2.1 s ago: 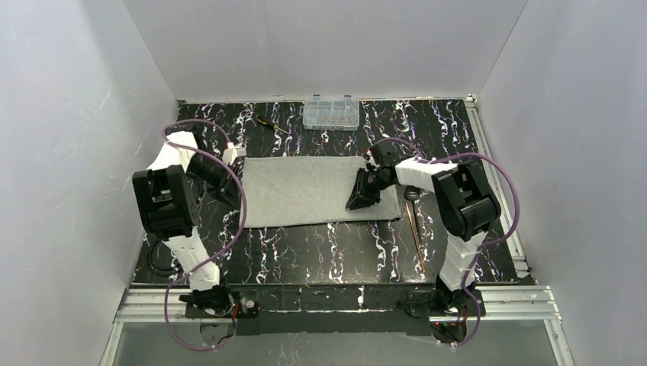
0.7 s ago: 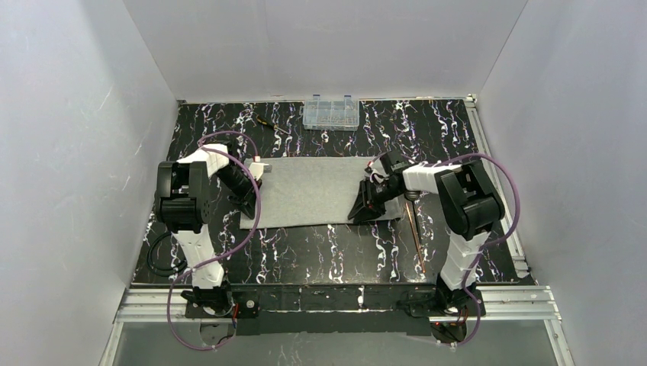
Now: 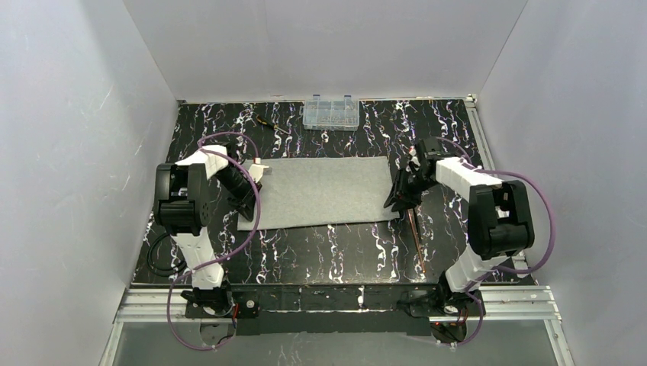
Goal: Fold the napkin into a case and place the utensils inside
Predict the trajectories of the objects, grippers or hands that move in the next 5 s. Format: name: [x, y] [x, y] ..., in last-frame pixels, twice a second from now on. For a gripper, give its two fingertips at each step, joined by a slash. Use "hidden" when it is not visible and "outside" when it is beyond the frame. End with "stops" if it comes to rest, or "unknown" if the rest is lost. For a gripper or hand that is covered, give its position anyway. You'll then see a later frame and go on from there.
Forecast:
grey cloth napkin: [318, 192] [318, 192] [318, 192] [318, 192] [318, 192] [318, 192] [318, 192] [322, 193] [334, 193] [339, 195] [328, 197]
left gripper: [247, 220]/[252, 217] [246, 205]/[254, 203] [253, 222]/[260, 218] [252, 222]/[258, 220] [252, 222]/[258, 220] [254, 212]/[263, 215] [254, 205]/[263, 209] [258, 205]/[264, 208] [273, 212]/[278, 215] [267, 207]/[274, 210] [249, 199]/[258, 201]
right gripper: [384, 206]/[392, 211] [364, 199]/[371, 201] [355, 168]/[362, 169] [358, 162]/[371, 163] [382, 157]/[397, 162] [382, 160]/[397, 165] [379, 164]/[390, 167] [384, 166]/[390, 168] [394, 160]/[399, 162] [383, 156]/[388, 158] [347, 160]/[352, 162]

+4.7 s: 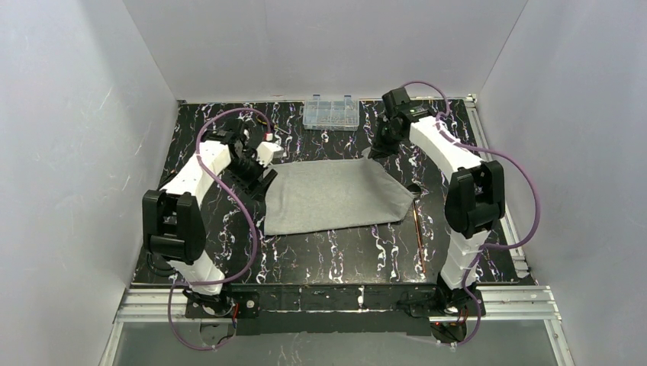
grey cloth napkin: [337, 196] [320, 197] [312, 197] [306, 197] stops
left gripper: [254, 199]/[263, 201] [245, 199]/[253, 201] [240, 200]/[248, 202] [237, 200]/[245, 202] [235, 200]/[244, 202] [233, 199]/[242, 201] [228, 194]/[238, 196] stops
right gripper: [368, 156]/[373, 158] [329, 165]/[334, 167] [307, 163]/[312, 165] [290, 163]/[295, 165] [278, 160]/[288, 164] [274, 163]/[290, 168] [301, 194]/[320, 195] [297, 204]/[313, 205] [299, 211]/[315, 211] [295, 213]/[301, 213] [278, 215]/[284, 215]

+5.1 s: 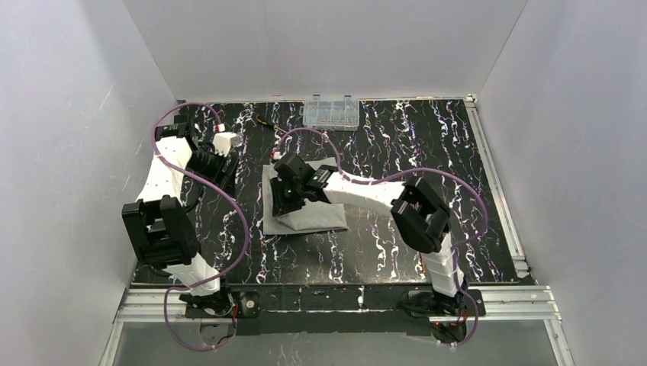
left gripper: [224, 194]/[234, 196] [221, 193]/[231, 194] [230, 199]/[241, 201] [241, 200]/[251, 202] [249, 196]/[258, 198] [264, 200]/[271, 202] [273, 200]/[278, 202] [266, 191]/[272, 193] [259, 182]/[266, 184] [261, 182]/[269, 184] [267, 184]/[275, 187]
right gripper: [273, 215]/[279, 215] [265, 197]/[277, 193] [266, 184]/[278, 181] [287, 175]/[299, 174] [323, 172]/[336, 172] [339, 184]/[350, 185] [344, 185]/[355, 186] [330, 185]/[343, 184] [334, 177]/[346, 176] [335, 170]/[344, 171] [341, 167]/[348, 169]

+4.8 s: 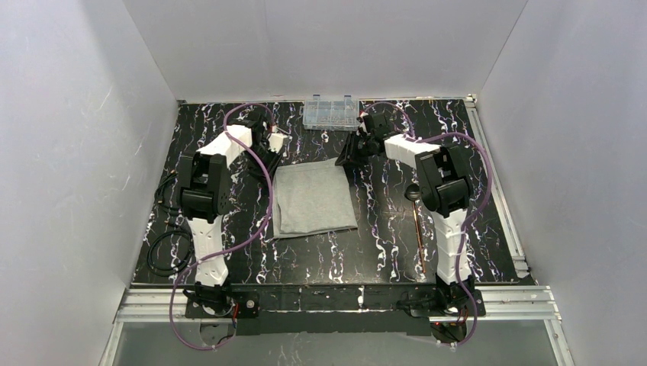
grey cloth napkin: [313, 199] [320, 202] [333, 195] [334, 195] [334, 195] [334, 195] [334, 196] [329, 197] stops
left gripper: [263, 182]/[271, 184] [275, 189]/[283, 192] [278, 184]/[292, 191] [288, 212]/[302, 221] [293, 212]/[306, 217] [294, 215]/[305, 220] [295, 211]/[301, 214] [289, 215]/[294, 218] [285, 216]/[291, 218] [283, 202]/[296, 207] [288, 176]/[302, 179]
right gripper: [336, 165]/[344, 167] [351, 172]/[358, 173] [367, 168]/[377, 171] [364, 152]/[378, 157] [352, 154]/[367, 158] [345, 154]/[360, 158] [320, 159]/[337, 161] [322, 158]/[337, 161] [313, 162]/[330, 163] [313, 162]/[329, 163] [337, 174]/[348, 175]

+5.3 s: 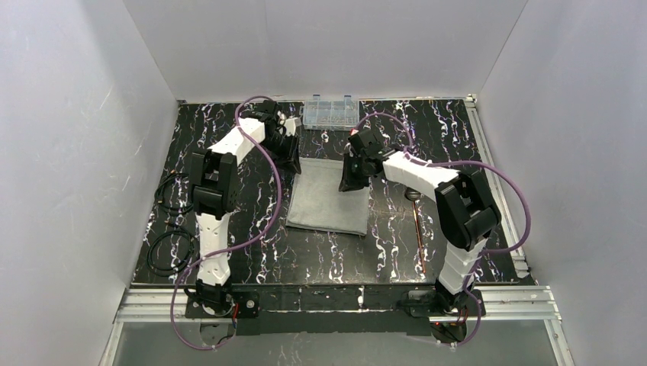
left gripper: [289, 171]/[300, 174] [290, 170]/[301, 173] [292, 170]/[302, 172] [294, 168]/[303, 170] [296, 168]/[303, 169] [297, 169]/[303, 170] [300, 170]/[304, 171] [306, 168]/[311, 170] [314, 178]/[318, 179] [312, 180]/[316, 182] [305, 177]/[309, 178]
right gripper: [340, 190]/[346, 191] [337, 192]/[343, 193] [335, 194]/[341, 195] [334, 195]/[340, 196] [334, 195]/[340, 196] [334, 195]/[340, 196] [335, 192]/[342, 194] [347, 174]/[359, 179] [350, 175]/[364, 181] [343, 182]/[357, 189] [335, 178]/[349, 185]

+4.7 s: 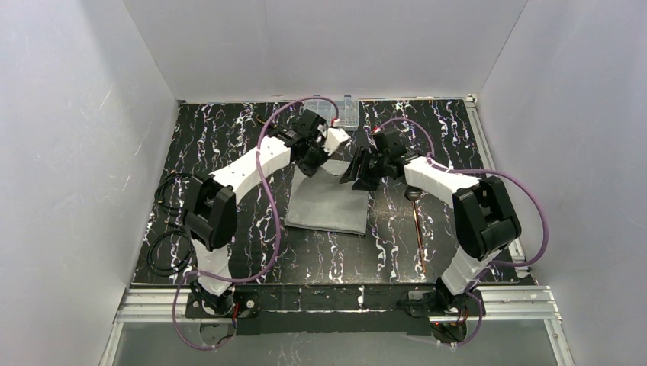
right gripper: [340, 182]/[353, 189] [332, 174]/[345, 181] [333, 175]/[346, 182] [334, 176]/[347, 183] [332, 176]/[342, 183] [328, 176]/[337, 184] [330, 172]/[339, 180] [333, 167]/[343, 174] [333, 171]/[343, 178] stops

